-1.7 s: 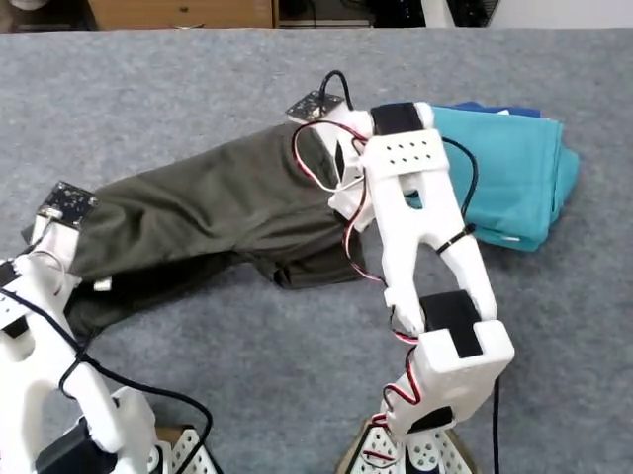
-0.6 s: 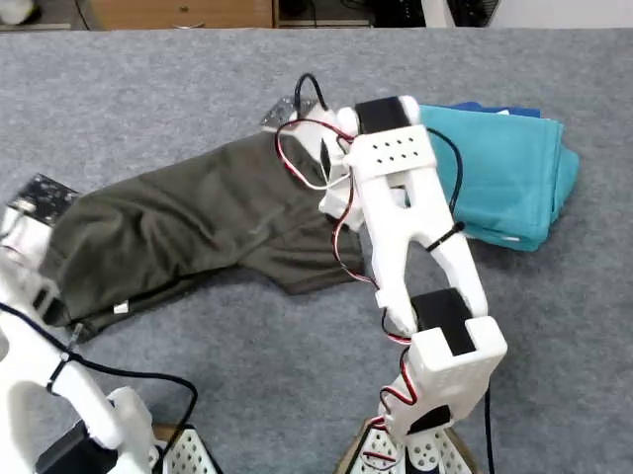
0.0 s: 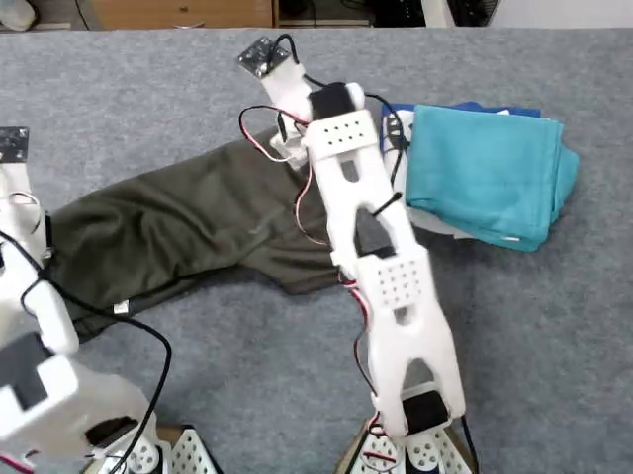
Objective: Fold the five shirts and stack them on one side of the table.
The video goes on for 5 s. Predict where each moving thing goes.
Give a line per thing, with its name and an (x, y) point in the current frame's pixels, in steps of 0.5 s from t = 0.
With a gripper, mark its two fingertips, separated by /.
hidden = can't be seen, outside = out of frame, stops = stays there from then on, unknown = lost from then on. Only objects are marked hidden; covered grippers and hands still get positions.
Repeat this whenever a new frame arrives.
left gripper: (53, 253)/(42, 255) (54, 249)/(43, 251) (55, 245)/(44, 247) (89, 276)/(78, 275) (85, 304)/(75, 301) (73, 318)/(63, 314) (69, 294)/(59, 290) (79, 304)/(69, 300) (71, 318)/(61, 314) stops
right gripper: (295, 160)/(303, 156) (294, 152)/(302, 148) (293, 144)/(301, 140) (288, 189)/(295, 185) (295, 241)/(302, 236) (320, 243)/(327, 238) (297, 229)/(304, 224) (309, 265)/(314, 258) (294, 287)/(296, 272) (300, 277)/(301, 268) (291, 249)/(294, 242)

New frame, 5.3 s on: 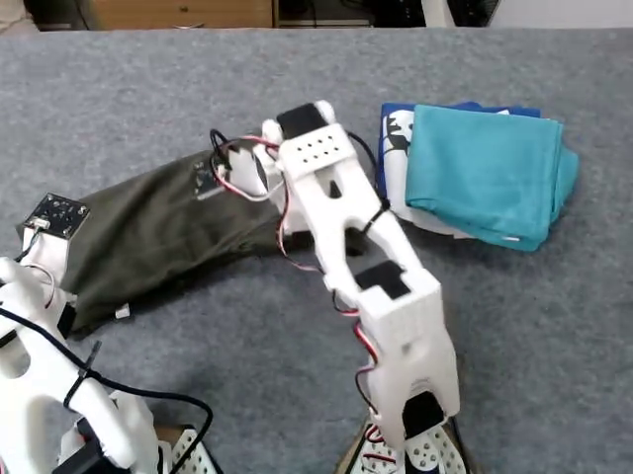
left gripper: (71, 318)/(61, 314) (71, 318)/(61, 314) (71, 318)/(61, 314) (71, 318)/(61, 314) (62, 301)/(49, 301) (32, 268)/(20, 279) (16, 258)/(9, 277) (33, 262)/(26, 278) (49, 267)/(42, 279) (64, 267)/(59, 275) (77, 257)/(72, 263)
right gripper: (283, 223)/(287, 216) (251, 192)/(254, 185) (248, 194)/(251, 181) (261, 180)/(263, 160) (279, 169)/(281, 153) (275, 184)/(279, 172) stops

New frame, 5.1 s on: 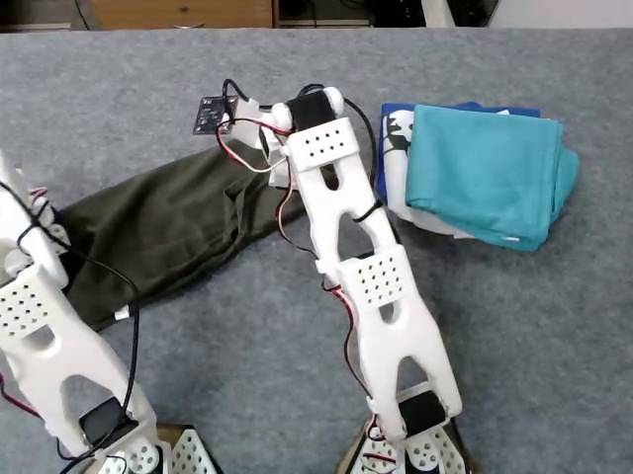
dark olive green shirt: (185, 213) (139, 234) (119, 235) (158, 218) (175, 212) stops
left gripper: (79, 255)/(74, 261) (3, 275)/(0, 280) (22, 255)/(17, 261) (135, 203)/(128, 205) (216, 182)/(208, 182) (205, 157)/(189, 160) (166, 130)/(140, 136) outside outside outside outside
right gripper: (276, 183)/(280, 172) (282, 180)/(286, 168) (265, 124)/(276, 113) (298, 92)/(312, 82) (324, 71)/(340, 61) (309, 78)/(325, 68) (253, 120)/(267, 108) (164, 199)/(174, 190) (199, 216)/(207, 208) (222, 195)/(230, 187) (226, 207)/(234, 200)

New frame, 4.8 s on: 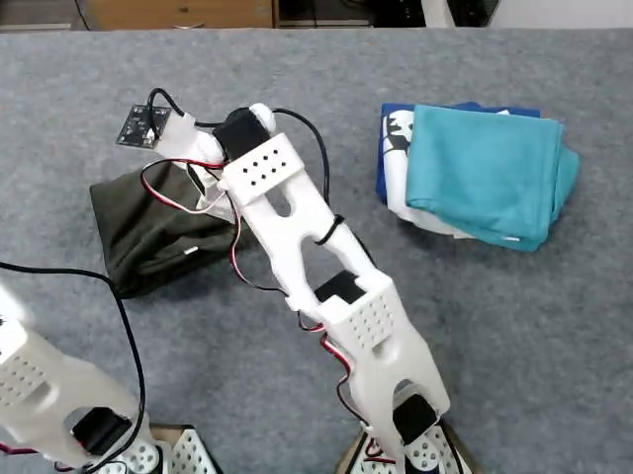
dark olive green shirt: (176, 216) (176, 216) (176, 216) (183, 213) (188, 210) stops
left gripper: outside outside outside outside outside (111, 192)/(101, 195) (109, 189)/(99, 192) (107, 186)/(97, 190) (99, 188)/(89, 193) (77, 178)/(65, 192) (113, 201)/(90, 205)
right gripper: (204, 215)/(212, 207) (259, 196)/(267, 189) (200, 221)/(208, 213) (220, 194)/(227, 187) (223, 181)/(231, 173) (202, 188)/(210, 180) (233, 190)/(241, 182) (265, 192)/(273, 185) (270, 217)/(278, 210) (259, 188)/(268, 181) (267, 188)/(281, 181)

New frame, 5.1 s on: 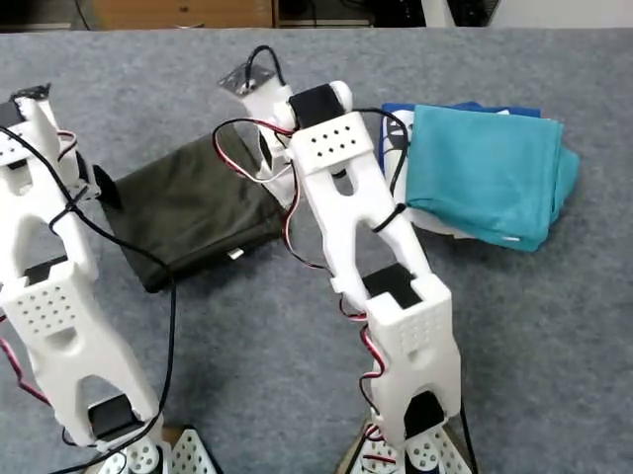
dark olive green shirt: (191, 207) (187, 206) (186, 205) (186, 204) (187, 199) (192, 186) (223, 160) (313, 148) (418, 140) (479, 149) (479, 173)
left gripper: (120, 205)/(95, 207) (122, 200)/(98, 207) (123, 199)/(99, 207) (124, 195)/(104, 204) (131, 185)/(121, 189) (133, 167)/(125, 170) (159, 141)/(151, 144) (243, 127)/(235, 130) (341, 116)/(334, 118) (407, 118)/(401, 120) (416, 134)/(406, 136)
right gripper: (269, 188)/(284, 181) (231, 206)/(257, 201) (209, 213)/(238, 212) (212, 215)/(235, 214) (221, 202)/(231, 203) (229, 174)/(237, 175) (262, 146)/(270, 147) (360, 140)/(368, 142) (474, 139)/(481, 142) (535, 150)/(542, 154) (531, 175)/(539, 179)

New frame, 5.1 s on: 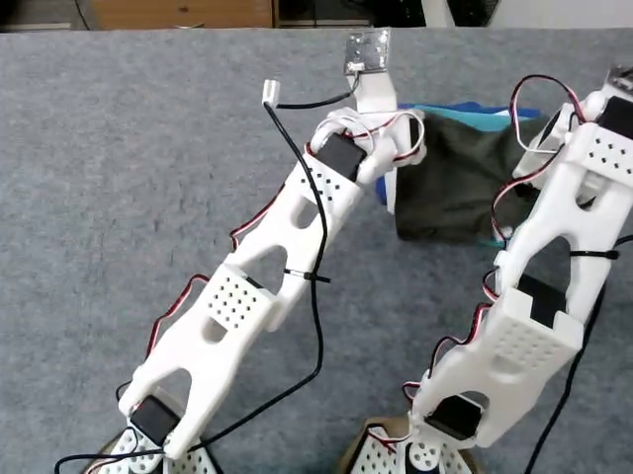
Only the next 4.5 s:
dark olive green shirt: (479, 178) (473, 203) (475, 197) (476, 194) (475, 204) stops
left gripper: (417, 136)/(407, 138) (395, 107)/(370, 118) (317, 119)/(290, 121) (242, 124)/(212, 119) (181, 115)/(153, 115) (158, 174)/(130, 174) (174, 291)/(149, 291) (183, 341)/(160, 341) (182, 349)/(160, 349) (182, 352)/(160, 352)
right gripper: (531, 180)/(539, 184) (532, 166)/(546, 172) (511, 155)/(529, 162) (498, 142)/(520, 150) (512, 120)/(538, 128) (512, 124)/(546, 133) (471, 229)/(503, 236) (424, 292)/(450, 295) (409, 329)/(431, 328) (411, 344)/(429, 342)

